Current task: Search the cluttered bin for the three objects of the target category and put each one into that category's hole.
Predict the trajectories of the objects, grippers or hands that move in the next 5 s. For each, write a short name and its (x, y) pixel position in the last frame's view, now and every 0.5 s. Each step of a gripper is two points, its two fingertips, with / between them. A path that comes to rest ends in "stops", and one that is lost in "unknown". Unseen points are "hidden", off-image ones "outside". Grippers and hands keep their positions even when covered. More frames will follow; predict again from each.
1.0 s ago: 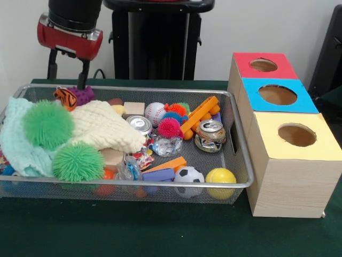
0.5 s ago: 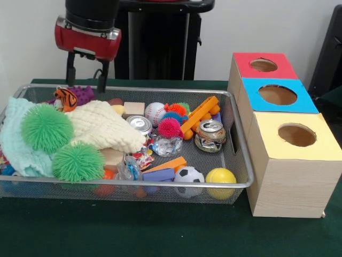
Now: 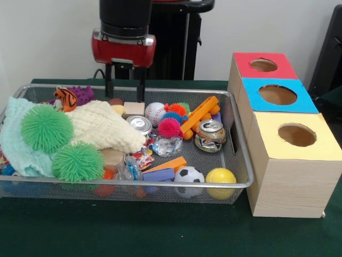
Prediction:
robot gripper: (109, 97)/(141, 102) (141, 127)/(171, 128) (156, 137)/(186, 138) (149, 131)/(180, 131) (132, 131)/(167, 133) (112, 150)/(148, 154) (92, 173)/(129, 177) (101, 175)/(136, 177) (105, 173)/(139, 175) (108, 172)/(142, 173) (117, 176)/(151, 175)

